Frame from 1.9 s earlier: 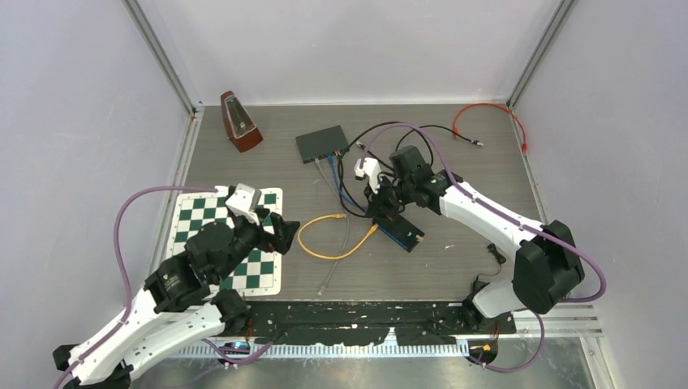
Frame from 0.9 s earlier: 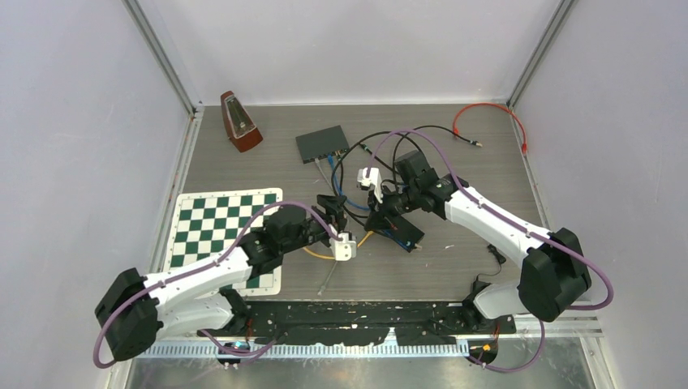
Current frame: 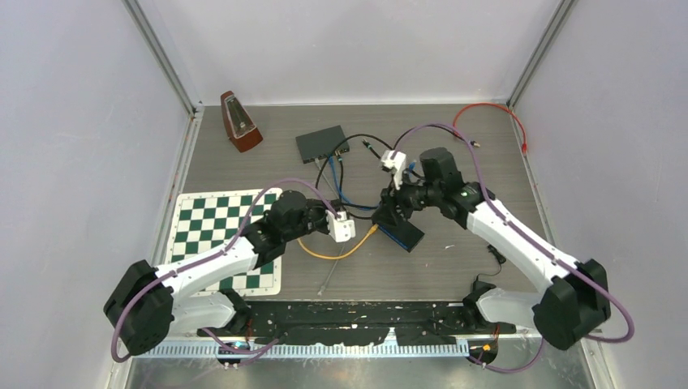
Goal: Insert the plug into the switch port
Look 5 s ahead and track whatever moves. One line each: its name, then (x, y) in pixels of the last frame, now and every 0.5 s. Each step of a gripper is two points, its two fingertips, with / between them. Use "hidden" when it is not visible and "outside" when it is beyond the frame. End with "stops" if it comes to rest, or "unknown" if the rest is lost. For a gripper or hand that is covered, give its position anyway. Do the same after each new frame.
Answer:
black ethernet cable: (354, 169) (352, 177) (351, 186) (350, 192) (350, 193) (350, 192) (349, 191) (347, 193) (346, 193) (346, 193) (345, 184)
robot's left gripper: (340, 202)/(340, 203) (333, 201)/(333, 202) (325, 214)/(325, 214) (327, 221)/(327, 222) (326, 223)/(327, 223) (324, 220)/(327, 225) (353, 193)/(359, 207) (380, 194)/(384, 204) (384, 192)/(387, 201) (384, 195)/(385, 200) (374, 196)/(374, 198)
robot's right gripper: (373, 217)/(380, 204) (396, 188)/(415, 175) (398, 183)/(418, 176) (396, 181)/(408, 178) (394, 178)/(402, 176) (396, 181)/(397, 180) (389, 191)/(390, 192) (387, 193)/(388, 193) (387, 193)/(388, 194) (388, 193)/(389, 193) (387, 194)/(396, 194)

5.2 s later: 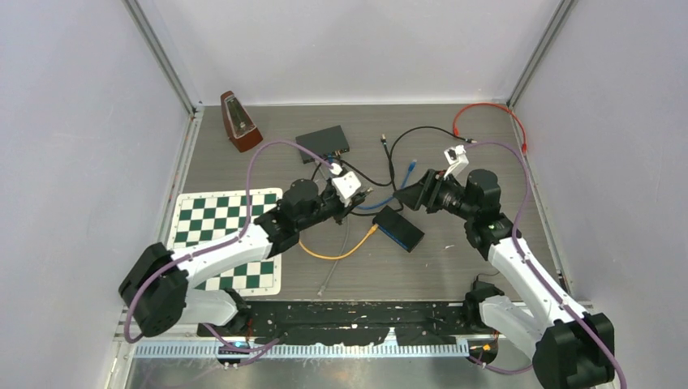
black ethernet cable: (345, 181) (340, 195) (337, 205) stops
small black and blue network switch: (399, 229) (399, 229) (398, 230) (395, 233) (392, 237) (391, 238) (391, 238) (389, 239) (389, 237) (387, 234) (385, 232)
robot's left gripper: (362, 196)/(363, 197) (354, 229)/(355, 230) (366, 252)/(367, 253) (370, 247)/(371, 248) (368, 249)/(369, 250) (369, 249)/(370, 250) (371, 248)/(373, 249) (371, 248)/(372, 249) (369, 245)/(371, 246) (368, 242)/(370, 243) (357, 233)/(368, 241)
robot's right gripper: (395, 193)/(407, 193) (403, 217)/(416, 219) (401, 223)/(411, 224) (400, 227)/(406, 227) (399, 228)/(405, 229) (398, 232)/(405, 234) (394, 229)/(400, 230) (391, 229)/(396, 230) (388, 228)/(393, 229) (386, 224)/(391, 225) (396, 206)/(409, 212)

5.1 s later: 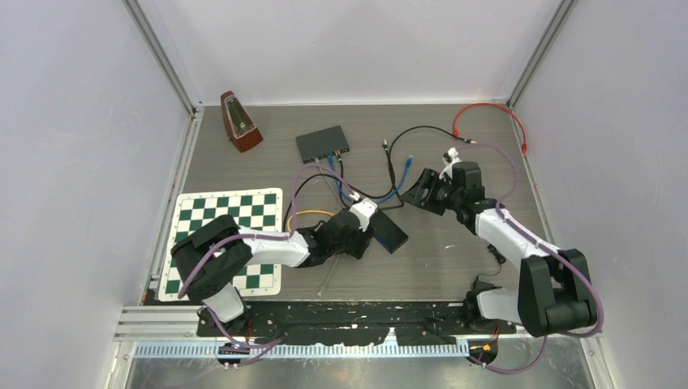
red ethernet cable: (492, 118) (492, 118) (492, 118) (492, 118) (495, 119) (508, 101) (491, 76) (422, 109) (378, 157) (357, 183) (347, 190)
robot's left gripper: (354, 232)/(368, 242) (353, 225)/(376, 245) (311, 208)/(338, 232) (290, 216)/(313, 245) (280, 213)/(304, 239) (278, 212)/(303, 237) (276, 210)/(304, 233) (278, 205)/(304, 234) (301, 192)/(317, 224) (343, 184)/(351, 216) (371, 198)/(372, 220)
robot's right gripper: (401, 198)/(416, 204) (416, 138)/(433, 144) (447, 99)/(464, 103) (450, 125)/(464, 127) (451, 133)/(462, 135) (456, 133)/(459, 133) (482, 69)/(485, 69) (431, 118)/(434, 117) (399, 185)/(400, 182) (391, 206)/(391, 202) (385, 213)/(385, 209)

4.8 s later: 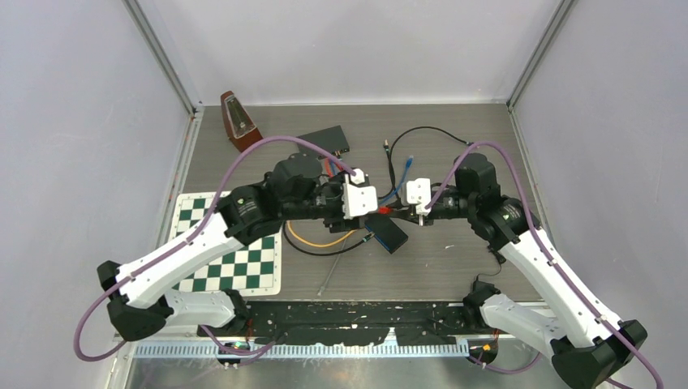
red ethernet cable: (348, 188) (346, 193) (340, 194) (335, 194) (329, 193) (323, 199) (324, 214) (324, 223) (330, 233) (337, 269) (341, 287)
robot's left gripper: (365, 192)/(368, 218) (376, 210)/(376, 217) (364, 213)/(364, 214) (360, 206)/(361, 207) (355, 205)/(356, 206) (348, 203)/(348, 204) (350, 214)/(350, 215) (354, 215)/(355, 215) (354, 212)/(355, 216) (340, 198)/(346, 219) (310, 182)/(325, 198)
robot's right gripper: (386, 212)/(386, 208) (384, 213)/(384, 208) (378, 204)/(386, 180) (379, 182)/(388, 177) (384, 201)/(394, 180) (382, 201)/(388, 177) (375, 205)/(377, 187) (374, 209)/(374, 204) (374, 207)/(374, 207) (371, 193)/(371, 193) (369, 225)/(371, 221)

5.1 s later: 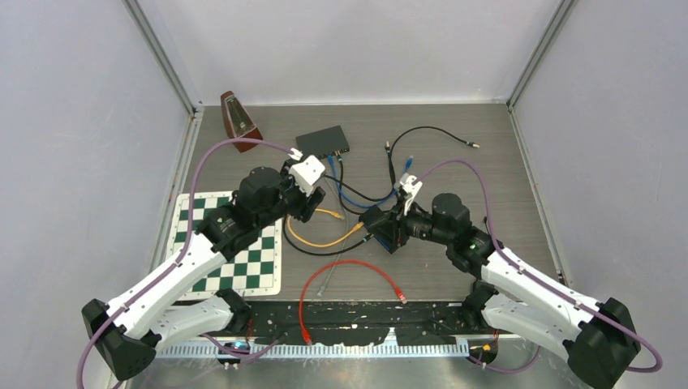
red ethernet cable: (342, 288) (342, 288) (342, 288) (342, 288) (339, 287) (320, 284) (314, 277) (317, 265) (329, 259) (330, 265) (330, 268)
robot's left gripper: (307, 182)/(323, 198) (299, 213)/(314, 226) (303, 218)/(317, 232) (303, 219)/(317, 234) (304, 221)/(317, 236) (319, 233)/(323, 254) (339, 217)/(339, 238) (345, 226)/(345, 229) (344, 220)/(345, 221) stops
robot's right gripper: (368, 229)/(371, 225) (378, 277)/(386, 272) (384, 292)/(395, 285) (387, 284)/(398, 278) (395, 288)/(403, 284) (373, 270)/(374, 270) (369, 240)/(370, 239) (364, 232)/(364, 231) (377, 230)/(390, 206) (380, 218)/(385, 195) (379, 218)/(380, 212)

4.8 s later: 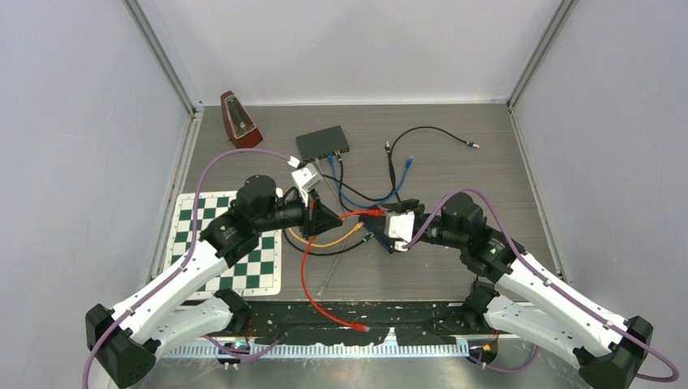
red ethernet cable: (330, 268) (329, 268) (325, 269) (321, 264) (321, 264) (329, 257) (358, 257) (383, 284) (389, 297) stops
robot's left gripper: (341, 220)/(341, 220) (340, 222)/(341, 223) (345, 203)/(349, 215) (354, 211)/(356, 221) (355, 214)/(356, 217) (347, 208)/(349, 211) (348, 181)/(351, 182) (363, 234)/(366, 236) (369, 245)/(372, 247) stops
robot's right gripper: (378, 225)/(381, 205) (379, 216)/(380, 212) (368, 224)/(368, 221) (365, 220)/(365, 216) (362, 217)/(362, 213) (365, 214)/(370, 198) (396, 184)/(413, 175) (401, 205)/(416, 200) (396, 227)/(408, 223) (388, 226)/(399, 224) (383, 228)/(390, 227)

